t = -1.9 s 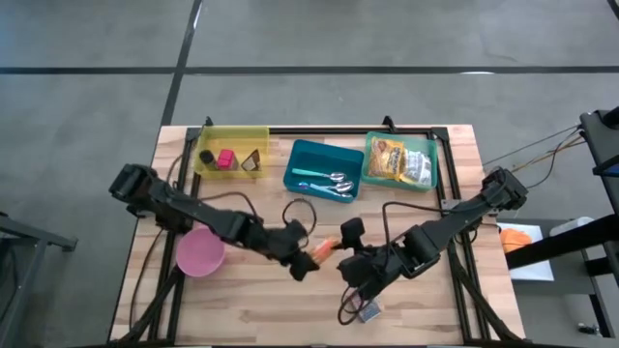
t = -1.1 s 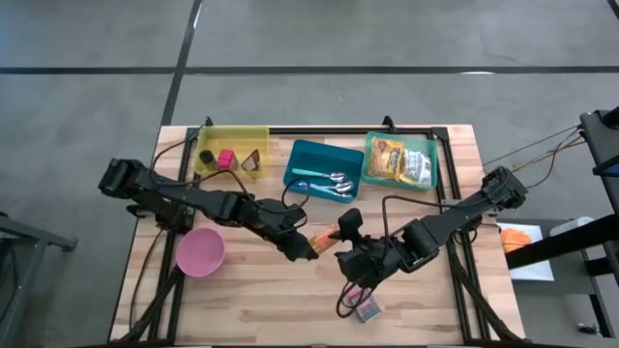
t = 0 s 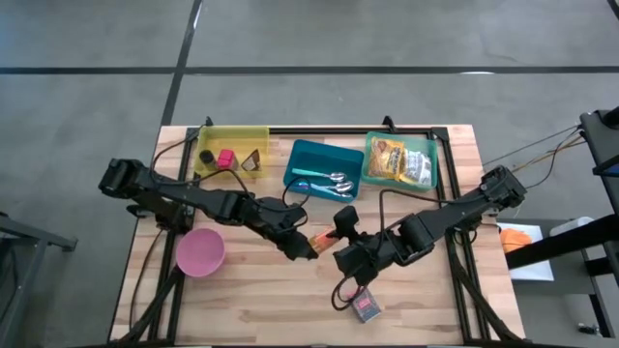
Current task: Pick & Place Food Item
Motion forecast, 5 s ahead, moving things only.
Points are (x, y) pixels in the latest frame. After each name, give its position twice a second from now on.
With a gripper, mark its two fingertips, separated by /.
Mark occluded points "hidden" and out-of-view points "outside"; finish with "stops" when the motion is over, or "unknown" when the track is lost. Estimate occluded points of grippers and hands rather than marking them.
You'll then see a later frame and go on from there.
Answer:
orange spice bottle with black cap: (321, 242) (322, 240) (323, 239) (323, 239) (324, 238) (323, 232) (321, 224) (320, 215) stops
robot's left gripper: (312, 253)/(317, 257) (312, 252)/(317, 257) (314, 250)/(319, 254) (315, 249)/(320, 253) (314, 248)/(321, 253) (308, 229)/(310, 243) (292, 199)/(300, 203) (297, 203)/(301, 211) (299, 203)/(303, 211) (306, 207)/(309, 217) (307, 205)/(310, 215)
robot's right gripper: (334, 252)/(328, 235) (333, 250)/(326, 233) (332, 238)/(325, 224) (331, 234)/(326, 224) (331, 235)/(327, 225) (331, 235)/(329, 223) (326, 223)/(329, 210) (322, 220)/(326, 207) stops

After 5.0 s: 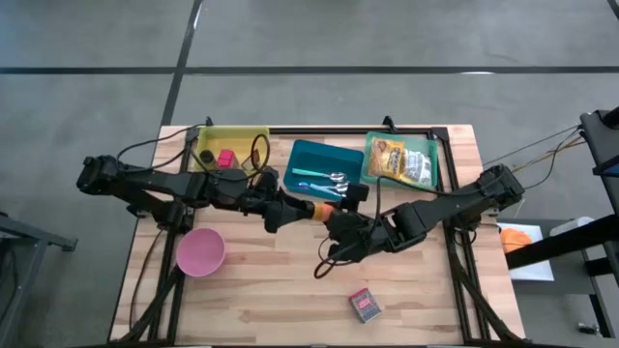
robot's left gripper: (307, 205)/(310, 215) (306, 210)/(309, 223) (303, 212)/(310, 216) (299, 214)/(308, 217) (294, 212)/(306, 214) (294, 211)/(304, 212) (299, 214)/(306, 215) stops

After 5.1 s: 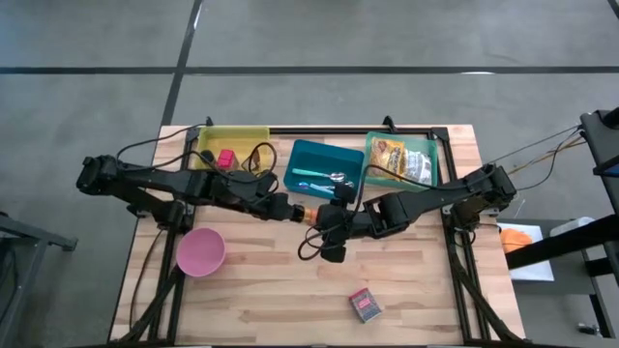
orange spice bottle with black cap: (309, 216) (308, 219) (288, 196) (255, 155) (233, 138) (236, 142) (239, 145) (237, 146) (232, 145) (226, 144) (221, 144)
robot's left gripper: (296, 216)/(303, 217) (294, 218)/(301, 219) (274, 196)/(282, 196) (242, 156)/(251, 153) (221, 138)/(233, 136) (221, 134)/(234, 137) (231, 137)/(243, 141) (236, 141)/(247, 146) (228, 142)/(239, 146) (221, 139)/(232, 141) (213, 143)/(226, 144)
robot's right gripper: (315, 225)/(318, 212) (314, 234)/(319, 207) (327, 229)/(334, 201) (356, 218)/(362, 189) (372, 213)/(377, 184) (368, 218)/(376, 191) stops

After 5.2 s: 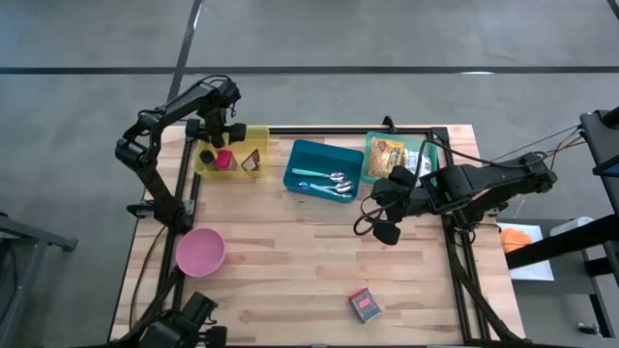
robot's left gripper: (209, 144)/(229, 145) (208, 138)/(230, 141) (222, 138)/(244, 142) (267, 156)/(282, 168) (282, 175)/(292, 190) (281, 176)/(290, 192) (280, 178)/(288, 196) (278, 179)/(286, 197) (278, 179)/(286, 197) (276, 182)/(284, 199) (277, 186)/(285, 198)
robot's right gripper: (367, 220)/(375, 194) (367, 220)/(375, 194) (369, 228)/(376, 202) (369, 234)/(383, 213) (372, 275)/(389, 256) (350, 303)/(372, 291) (350, 306)/(372, 293) (354, 313)/(377, 300) (354, 318)/(376, 304) (358, 316)/(373, 305) (359, 302)/(372, 289)

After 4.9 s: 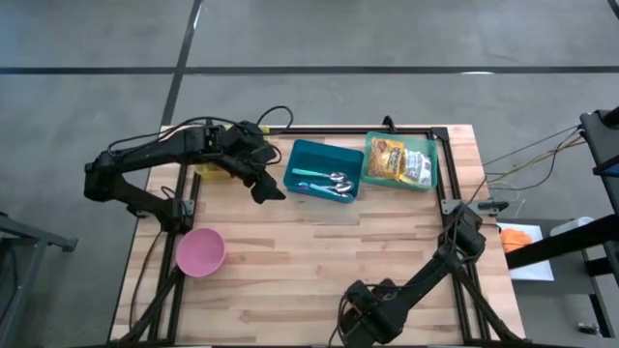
pink and gray spice tin: hidden hidden hidden (346, 208) (335, 196) (327, 196) (323, 191) (322, 191) (322, 190) (315, 174) (290, 152)
robot's left gripper: (275, 184)/(284, 198) (290, 183)/(299, 188) (307, 184)/(315, 186) (319, 188)/(328, 188) (323, 191)/(333, 190) (324, 189)/(334, 187) (322, 190)/(332, 190) (322, 190)/(330, 190) (322, 190)/(329, 190) (313, 175)/(321, 175) (280, 145)/(290, 143)
robot's right gripper: (356, 310)/(370, 298) (359, 271)/(372, 256) (353, 230)/(364, 214) (339, 219)/(347, 201) (331, 204)/(340, 186) (325, 203)/(333, 185) (321, 201)/(330, 183) (320, 202)/(329, 184) (318, 204)/(330, 181) (326, 200)/(337, 178) (348, 192)/(361, 171)

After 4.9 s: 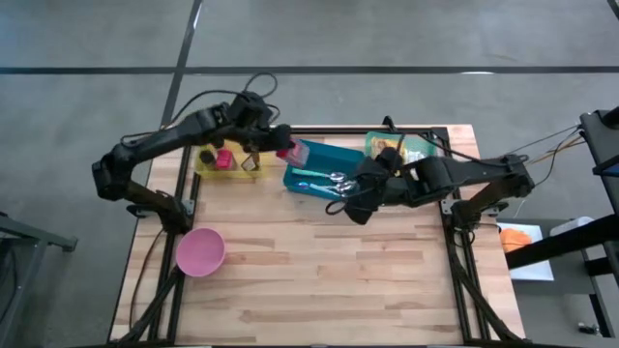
pink and gray spice tin: (293, 152) (267, 152) (241, 152) (231, 156) (233, 161) (234, 164) (239, 162) (239, 162) (240, 161) hidden (240, 161)
robot's left gripper: (286, 149)/(296, 148) (233, 123)/(246, 123) (229, 141)/(242, 141) (231, 149)/(243, 149) (230, 156)/(242, 157) (231, 163)/(243, 163) (230, 160)/(250, 160) (232, 159)/(249, 160) (238, 133)/(255, 136) (269, 163)/(273, 179) (258, 177)/(259, 192)
robot's right gripper: (345, 192)/(358, 171) (355, 195)/(369, 174) (357, 201)/(370, 180) (357, 201)/(371, 180) (357, 202)/(370, 181) (357, 203)/(371, 182) (357, 205)/(371, 184) (358, 206)/(371, 185) (368, 195)/(382, 174) (387, 187)/(395, 168) (397, 196)/(397, 180)

